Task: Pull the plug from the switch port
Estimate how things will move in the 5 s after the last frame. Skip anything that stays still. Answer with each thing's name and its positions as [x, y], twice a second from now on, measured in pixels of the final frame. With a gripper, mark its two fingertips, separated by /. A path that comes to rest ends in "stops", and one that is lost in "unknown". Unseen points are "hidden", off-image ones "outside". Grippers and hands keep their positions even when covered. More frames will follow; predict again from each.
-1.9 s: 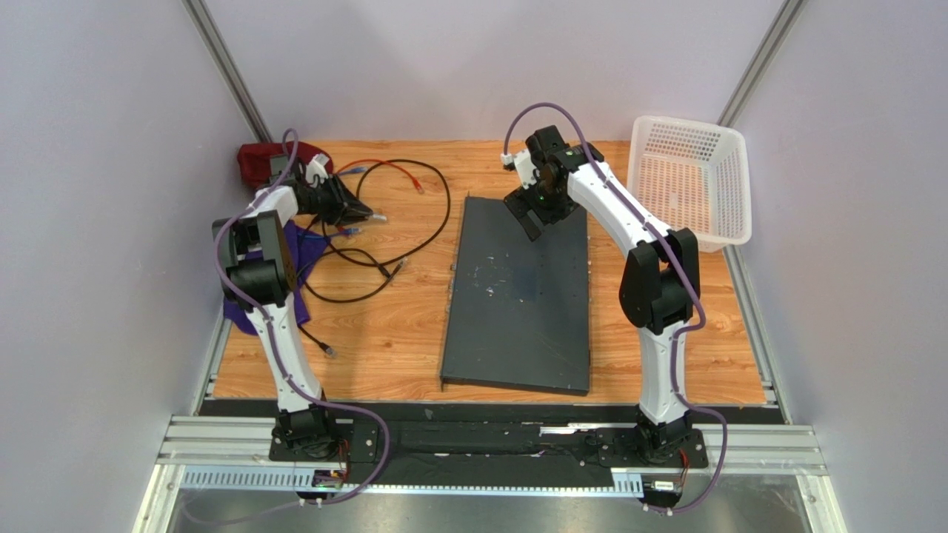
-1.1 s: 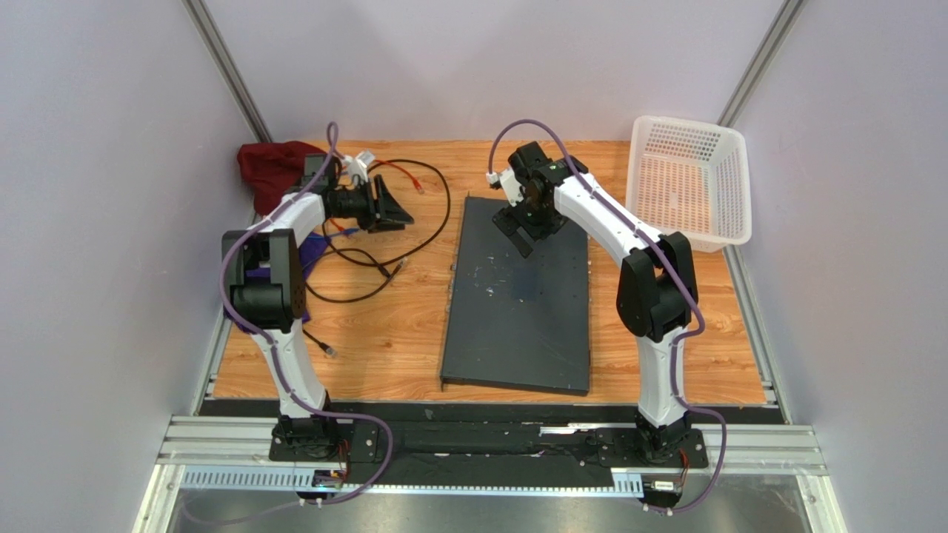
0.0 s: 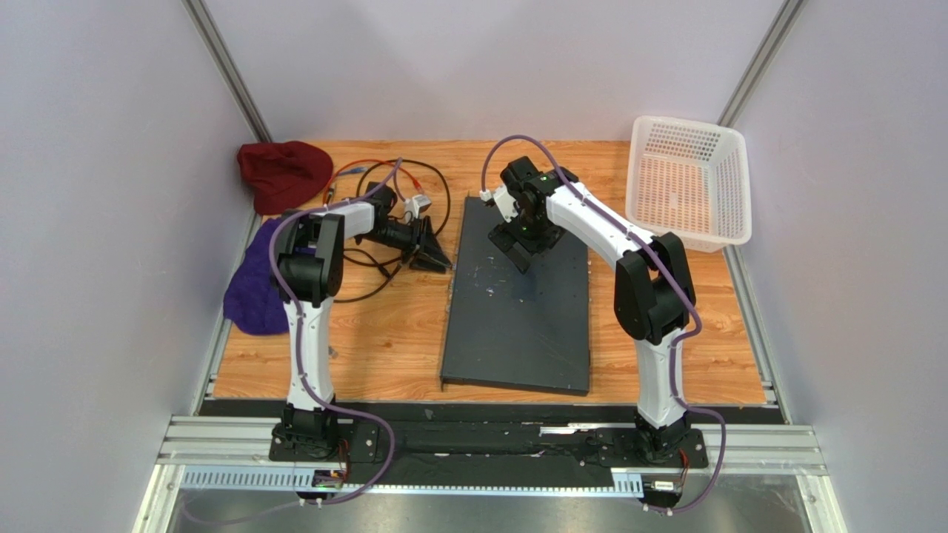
small silver plug module: [461, 268] [461, 268] [461, 268] [455, 267] [450, 266] [450, 266] [450, 266] [429, 264] [407, 231] [393, 220] [384, 225]
black network cable: [350, 281] [350, 281] [350, 281] [350, 281] [350, 281] [350, 281] [350, 281] [337, 289] [335, 297] stops
robot's left gripper: [446, 269]/[451, 264] [449, 270]/[453, 265] [452, 270]/[457, 265] [445, 265]/[453, 265] [399, 263]/[410, 264] [434, 258]/[443, 256] [449, 267]/[451, 265] [423, 261]/[423, 261] [404, 236]/[404, 236] [380, 214]/[380, 214] [375, 225]/[375, 225]
robot's right gripper: [523, 272]/[549, 248] [523, 272]/[549, 248] [523, 272]/[549, 248] [521, 268]/[548, 244] [512, 249]/[539, 225] stops

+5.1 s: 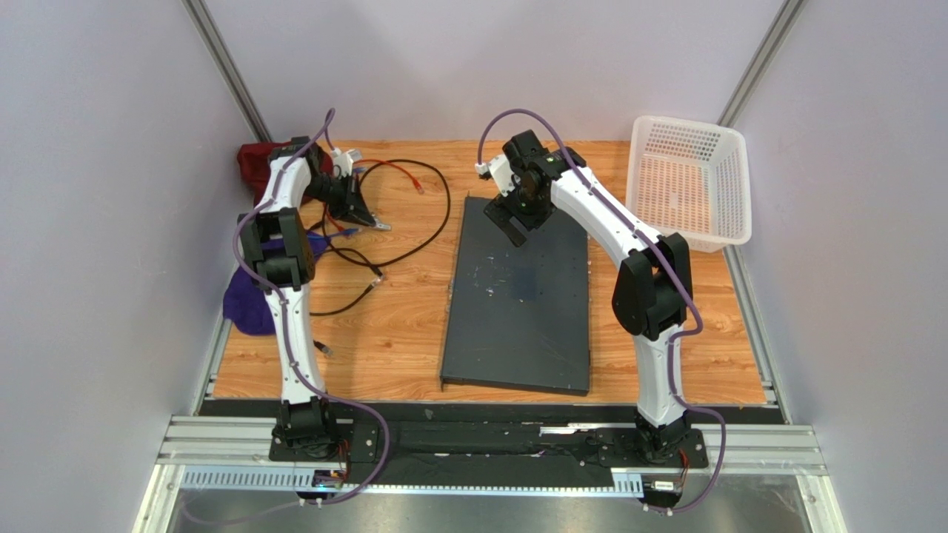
robot's left gripper: [374, 224]/[374, 224] [375, 236]/[382, 232] [381, 220]/[388, 217] [433, 274]/[439, 270] [444, 284]/[449, 281] [447, 286]/[451, 283] [447, 289]/[452, 286] [437, 288]/[443, 286] [407, 272]/[417, 271] [432, 276]/[439, 272] [442, 284]/[445, 279]
robot's right gripper: [517, 244]/[542, 220] [517, 245]/[542, 220] [515, 248]/[540, 222] [522, 277]/[547, 253] [521, 280]/[547, 257] [521, 280]/[546, 257] [521, 280]/[546, 256] [520, 278]/[546, 255] [503, 247]/[529, 224] stops

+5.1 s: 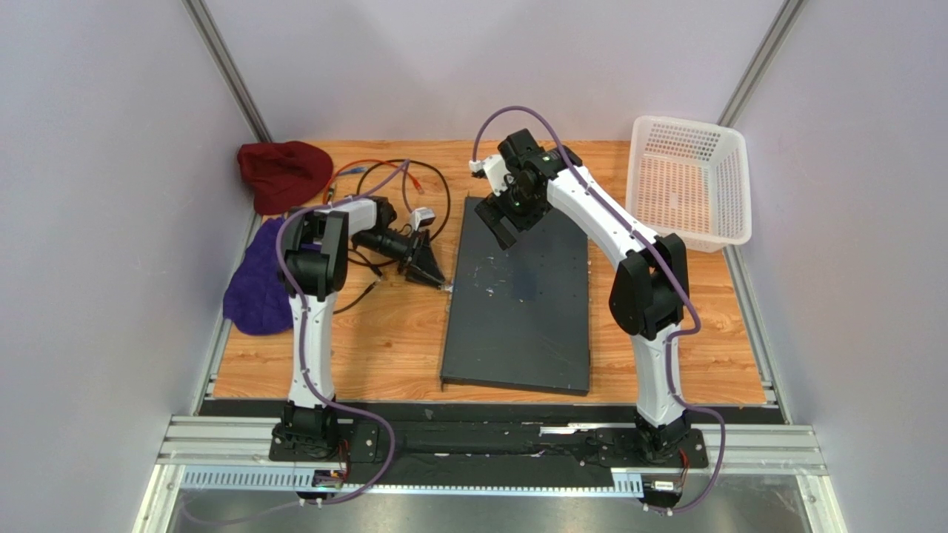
small silver plug module: [449, 289] [449, 289] [433, 281] [396, 243] hidden hidden hidden hidden hidden hidden hidden
robot's left gripper: [442, 285]/[445, 280] [442, 288]/[442, 288] [417, 284]/[417, 284] [385, 238]/[385, 238] [377, 234]/[384, 231] [426, 272]/[432, 269] [435, 284]/[440, 281] [445, 303]/[451, 299] [448, 311]/[452, 308] stops
robot's right gripper: [503, 248]/[529, 225] [501, 244]/[528, 222] [502, 245]/[528, 221] [502, 244]/[529, 220] [504, 245]/[530, 221] [511, 279]/[535, 256] stops

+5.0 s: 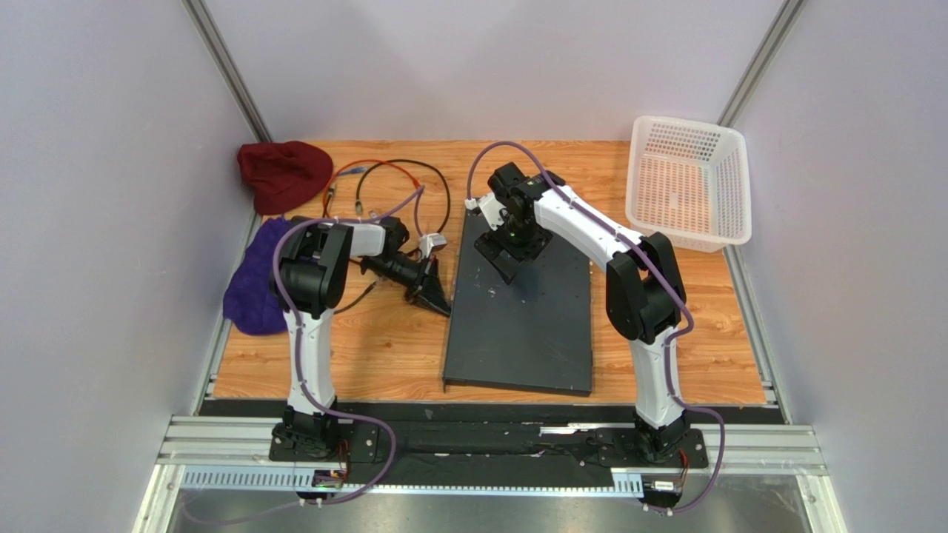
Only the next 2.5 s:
small silver plug module: [459, 314] [425, 304] [400, 248] [372, 225] stops
robot's left gripper: [450, 313]/[450, 313] [415, 304]/[415, 304] [389, 235]/[389, 235] [358, 200]/[387, 197] [362, 162]/[396, 166] [373, 163]/[409, 171]
robot's right gripper: [507, 283]/[532, 260] [504, 277]/[529, 254] [493, 254]/[518, 230] [491, 240]/[516, 215] [560, 177]/[601, 168] [548, 162]/[593, 148]

